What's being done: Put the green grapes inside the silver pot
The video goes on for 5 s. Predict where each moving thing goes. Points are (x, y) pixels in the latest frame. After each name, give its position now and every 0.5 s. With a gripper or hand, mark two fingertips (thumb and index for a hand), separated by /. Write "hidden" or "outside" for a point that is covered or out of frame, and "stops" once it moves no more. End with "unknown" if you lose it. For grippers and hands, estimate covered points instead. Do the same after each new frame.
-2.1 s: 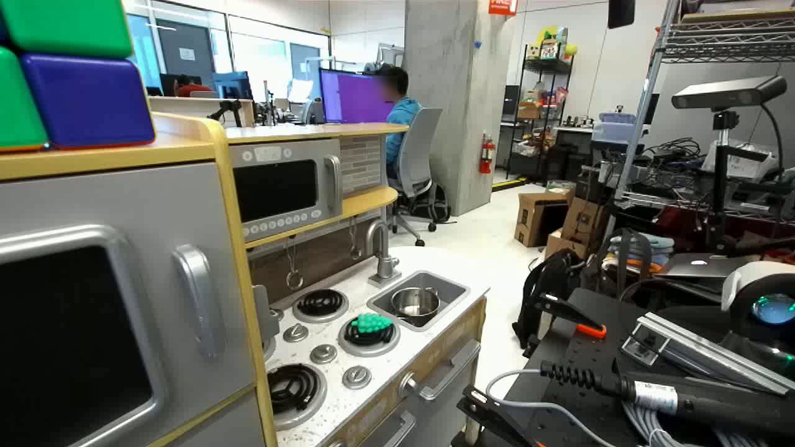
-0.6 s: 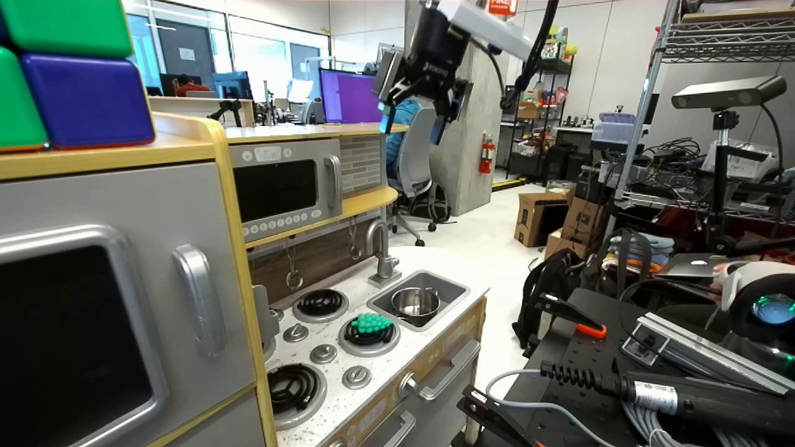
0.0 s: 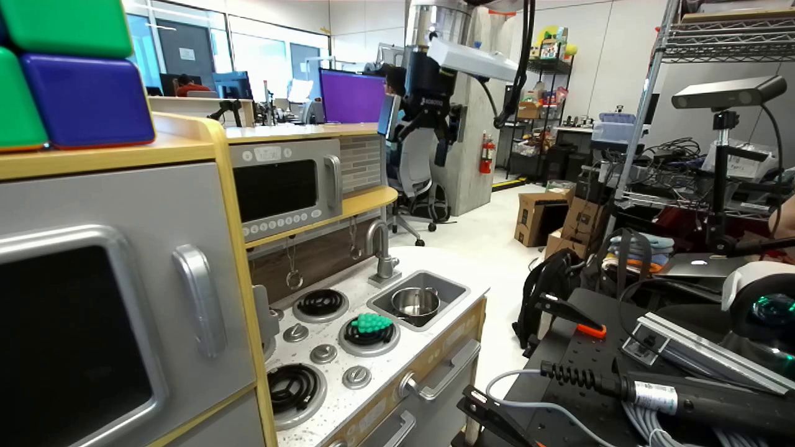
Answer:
human hand: outside (783, 170)/(769, 174) (778, 168)/(764, 172) (771, 166)/(757, 170) (765, 164)/(750, 168) (746, 205)/(725, 209) (733, 261)/(717, 264) (732, 269)/(718, 272) outside outside outside
gripper: (437, 165)/(396, 166) (446, 172)/(421, 181) (431, 166)/(407, 176) (392, 188)/(372, 203) (379, 203)/(360, 218) (382, 205)/(369, 225) (366, 234)/(365, 256) (374, 273)/(374, 296) (370, 288)/(364, 312) (364, 293)/(351, 320) (357, 294)/(341, 320)

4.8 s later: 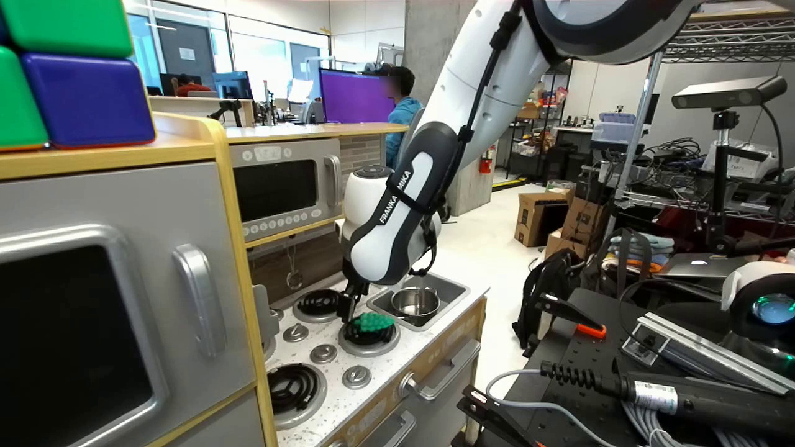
green toy grapes: (370, 323) (370, 323) (370, 323) (371, 322) (374, 320) (393, 300) (424, 271) (424, 269) (417, 279) (413, 288) (408, 305)
gripper: (363, 294)/(348, 321) (349, 297)/(332, 324) (367, 298)/(351, 323) (374, 305)/(359, 331) (371, 317)/(363, 330) (380, 305)/(371, 317) (432, 262)/(421, 269) (426, 264)/(413, 270) (419, 276)/(405, 283) (418, 280)/(404, 287) (421, 277)/(395, 288)

